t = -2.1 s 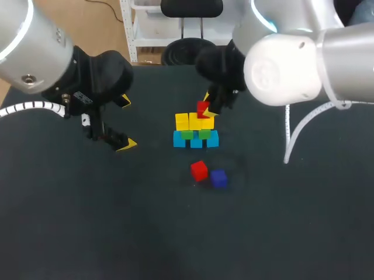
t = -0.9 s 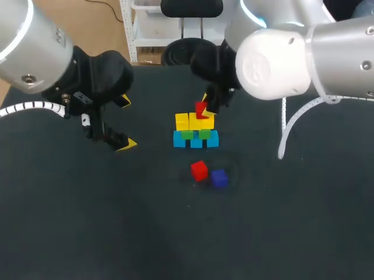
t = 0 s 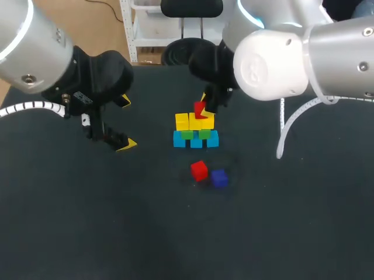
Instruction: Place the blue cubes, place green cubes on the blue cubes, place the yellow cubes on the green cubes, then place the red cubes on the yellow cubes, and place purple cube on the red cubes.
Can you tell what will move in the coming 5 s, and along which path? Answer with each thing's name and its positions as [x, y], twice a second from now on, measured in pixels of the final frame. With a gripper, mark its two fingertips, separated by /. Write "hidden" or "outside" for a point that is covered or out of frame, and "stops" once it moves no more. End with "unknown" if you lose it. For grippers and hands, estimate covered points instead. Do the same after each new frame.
robot's left gripper: [126, 105]/[130, 143] [126, 105]/[130, 143] [126, 105]/[130, 143] [126, 105]/[130, 143] [126, 105]/[130, 143] [126, 105]/[130, 143] [126, 105]/[130, 143] [126, 105]/[130, 143] [127, 111]/[132, 149] [149, 132]/[164, 167] [157, 145]/[171, 178]
robot's right gripper: [205, 114]/[205, 105] [206, 114]/[205, 105] [206, 115]/[205, 105] [205, 116]/[205, 103] [212, 112]/[212, 85] [246, 111]/[249, 83] [266, 134]/[270, 104] [268, 138]/[271, 110] stops

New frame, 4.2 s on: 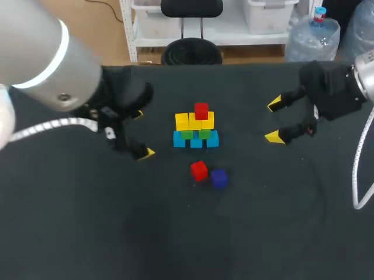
red cube: [199, 171] [199, 171] [199, 171] [199, 171] [199, 171] [199, 171] [201, 172] [194, 168] [182, 161] [159, 143] [155, 122]
robot's left gripper: [138, 116]/[148, 152] [160, 143]/[172, 179] [161, 145]/[176, 176] [168, 152]/[185, 181] [182, 152]/[200, 179] [189, 155]/[206, 182] [195, 164]/[204, 177] [195, 161]/[200, 170] [178, 152]/[182, 162] [152, 134]/[154, 144] [155, 112]/[153, 122]

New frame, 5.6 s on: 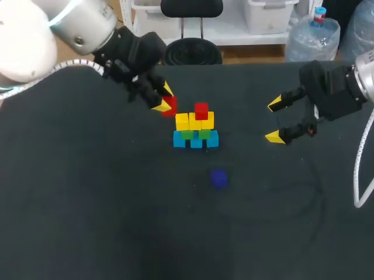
red cube: [169, 106] [178, 104] [185, 104] [187, 105] [188, 107] [189, 109] [189, 111] stops
robot's left gripper: [170, 97]/[168, 107] [179, 94]/[177, 103] [184, 95]/[183, 103] [188, 97]/[187, 105] [189, 99]/[188, 108] [188, 101]/[187, 109] [188, 103]/[187, 111] stops

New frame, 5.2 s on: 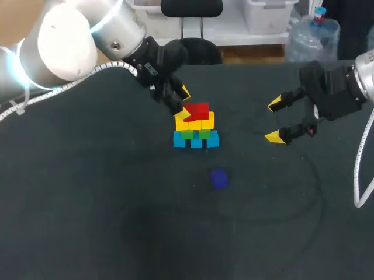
robot's left gripper: [186, 98]/[186, 114] [172, 88]/[172, 114] [146, 116]/[147, 143] [130, 124]/[132, 156] [110, 126]/[118, 160] stops
robot's right gripper: [269, 137]/[271, 109] [269, 137]/[271, 109] [269, 137]/[271, 109] [269, 137]/[271, 109] [269, 137]/[271, 109] [265, 146]/[264, 117] [252, 180]/[237, 150] [236, 184]/[224, 156] [231, 187]/[219, 160] [227, 186]/[216, 163] [222, 179]/[218, 170]

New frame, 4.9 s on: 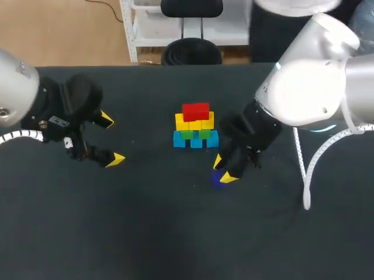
purple cube: [219, 178] [220, 164] [222, 146] [216, 111] [204, 106] [201, 103] [199, 100] [197, 100] stops
robot's right gripper: [223, 181]/[217, 169] [221, 174]/[217, 165] [225, 146]/[221, 137] [220, 108]/[219, 98] [205, 106]/[204, 96] [203, 101]/[202, 92] [200, 101]/[199, 92] [198, 102]/[197, 93] stops

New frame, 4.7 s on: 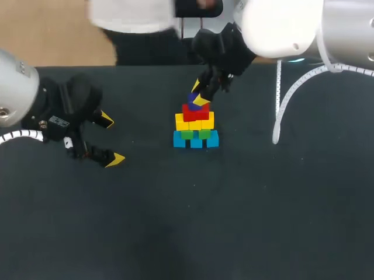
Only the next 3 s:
robot's right gripper: [197, 103]/[196, 94] [197, 102]/[196, 94] [197, 102]/[196, 94] [197, 103]/[196, 94] [199, 104]/[197, 89] [209, 97]/[208, 71] [237, 96]/[245, 71]

